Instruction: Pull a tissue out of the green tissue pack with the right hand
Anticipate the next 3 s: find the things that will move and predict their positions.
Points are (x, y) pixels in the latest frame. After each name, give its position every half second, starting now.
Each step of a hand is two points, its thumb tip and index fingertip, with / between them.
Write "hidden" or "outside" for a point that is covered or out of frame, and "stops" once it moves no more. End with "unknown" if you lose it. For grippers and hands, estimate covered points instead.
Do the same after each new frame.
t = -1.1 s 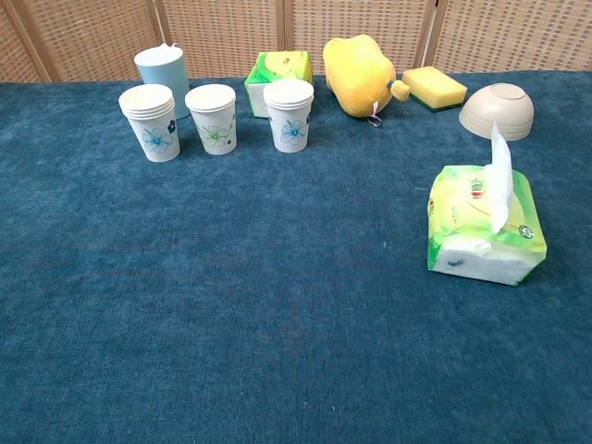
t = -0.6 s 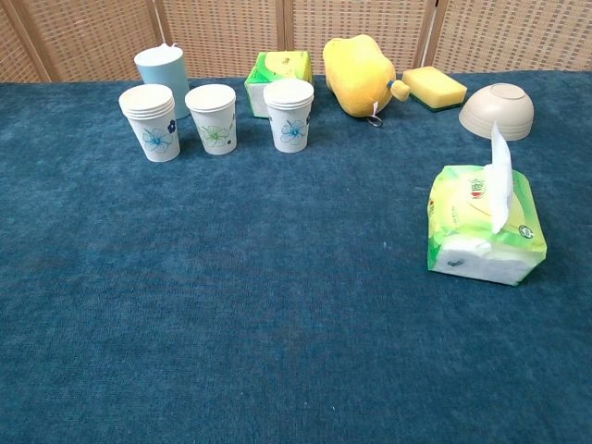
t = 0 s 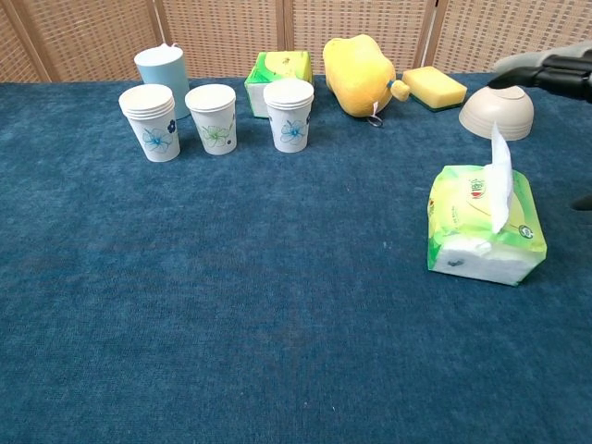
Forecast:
green tissue pack: (484, 225) (481, 225) (467, 226) stops
white tissue: (500, 180) (498, 180) (488, 176) (429, 149) (328, 120) (285, 196) (316, 253)
five-fingered robot hand: (573, 204)/(490, 84) (513, 211)/(442, 137) (490, 181)/(508, 158) (439, 129)/(479, 115) (349, 76)/(393, 63) (297, 173)/(268, 138) (418, 132)/(369, 25)

